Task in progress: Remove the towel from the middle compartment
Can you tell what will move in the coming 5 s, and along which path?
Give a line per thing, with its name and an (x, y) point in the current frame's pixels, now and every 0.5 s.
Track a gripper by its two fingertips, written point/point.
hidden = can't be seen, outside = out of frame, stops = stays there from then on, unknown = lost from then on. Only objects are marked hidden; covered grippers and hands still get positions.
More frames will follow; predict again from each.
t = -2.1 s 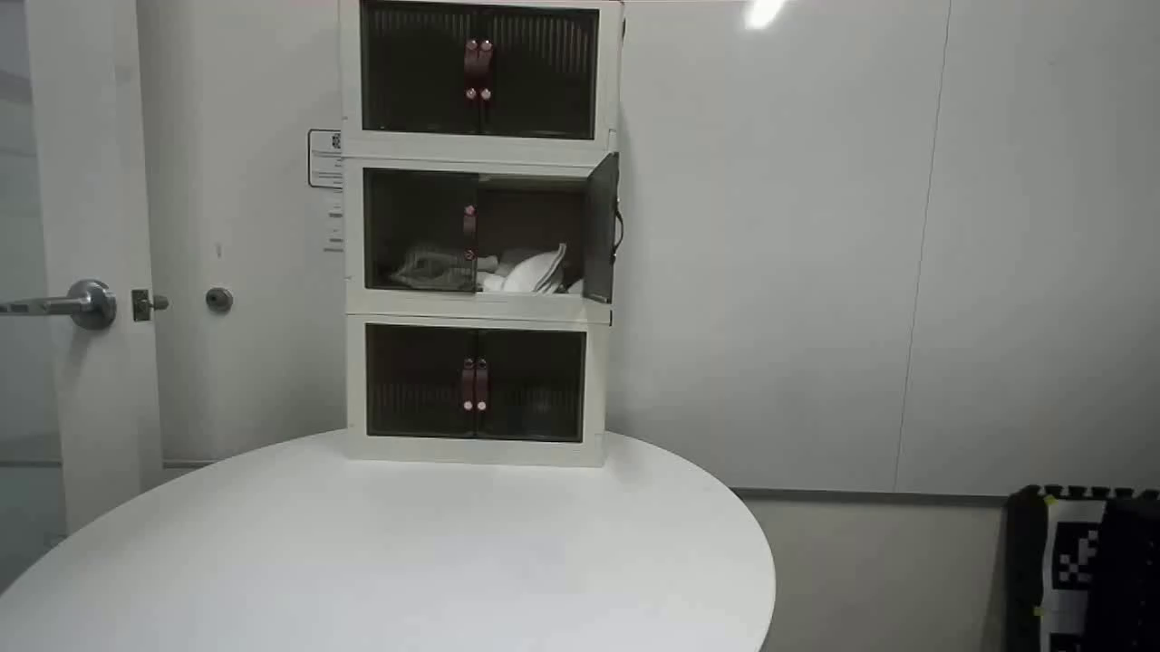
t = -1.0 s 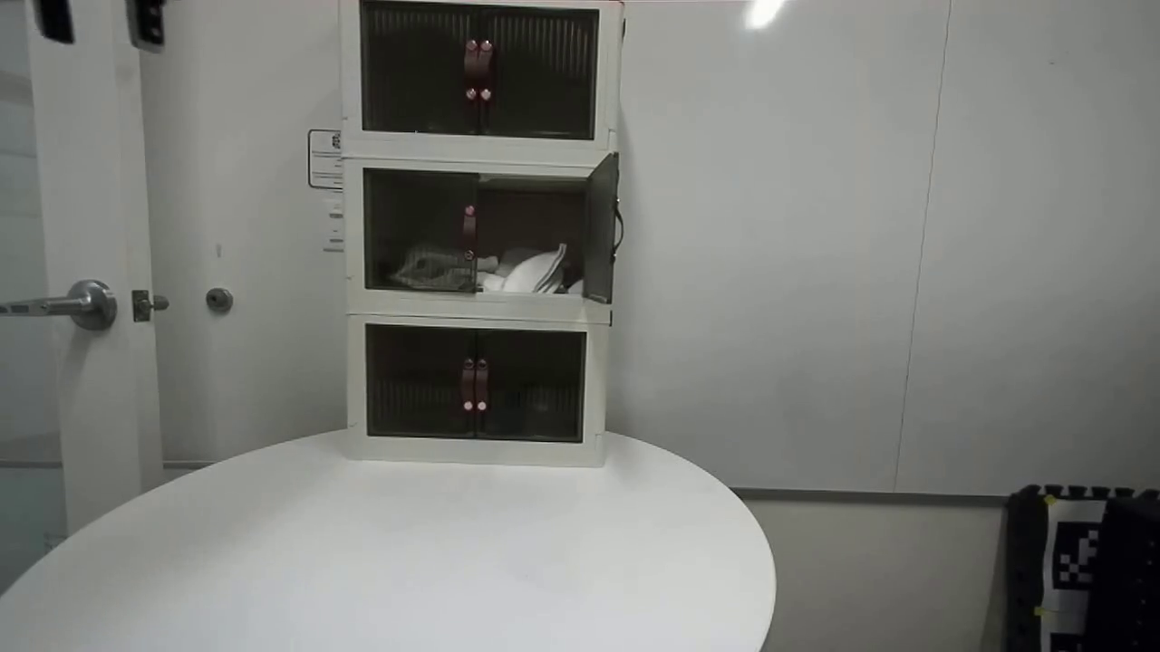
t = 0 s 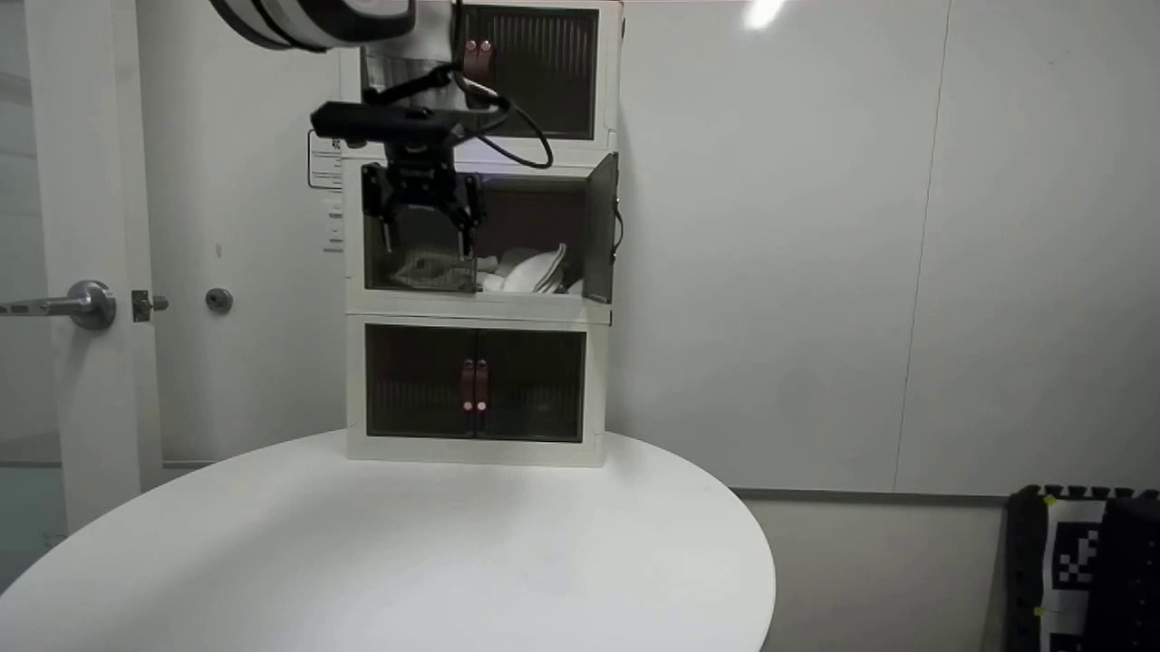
gripper: (464, 258)/(400, 252) (535, 254)/(481, 249) (540, 256)/(493, 243) (548, 269)/(501, 257) (561, 271)/(514, 259) (540, 283)/(495, 271) (544, 285)/(512, 275) (557, 283)/(513, 270) (553, 289)/(511, 275) (531, 289)/(507, 281) (526, 280)/(519, 278)

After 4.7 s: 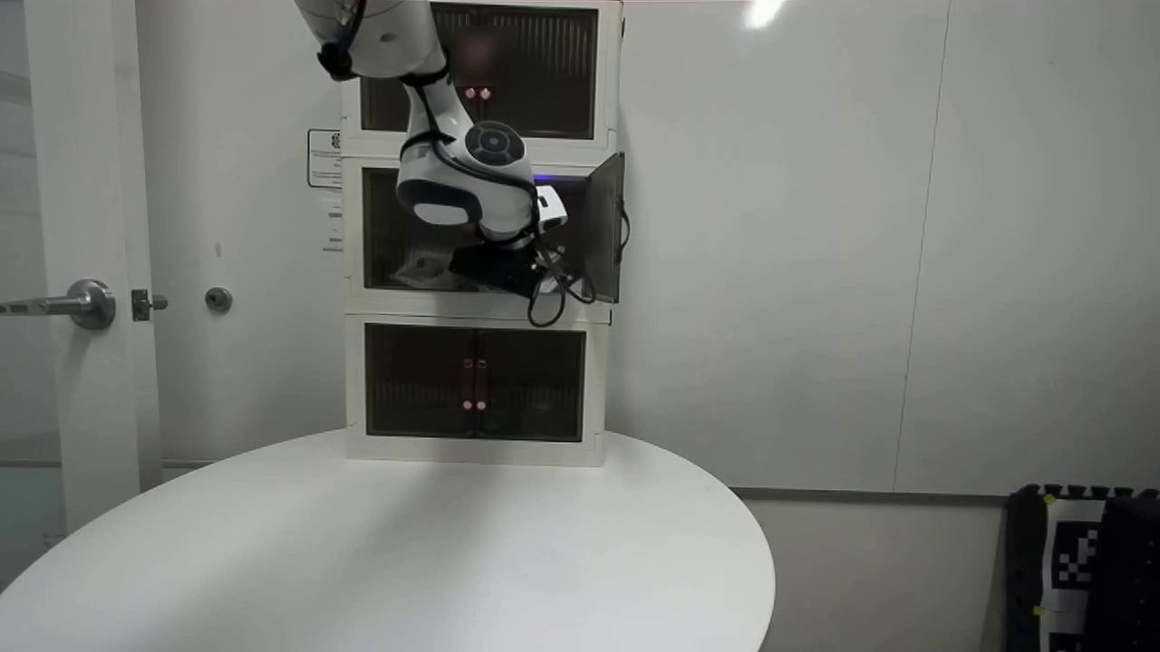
white towel with red stripes: hidden (526, 268) (519, 262) (509, 256) (417, 346) (317, 460) (253, 580) (307, 608) (320, 618) stops
gripper: (527, 284)/(515, 280) (531, 276)/(525, 274) (547, 249)/(541, 246) (514, 237)/(507, 232) (456, 286)/(448, 279) (322, 433)/(314, 425) (277, 553)/(266, 545) (330, 581)/(311, 569) (361, 611)/(298, 572) (362, 541)/(286, 503) (390, 356)/(313, 342)

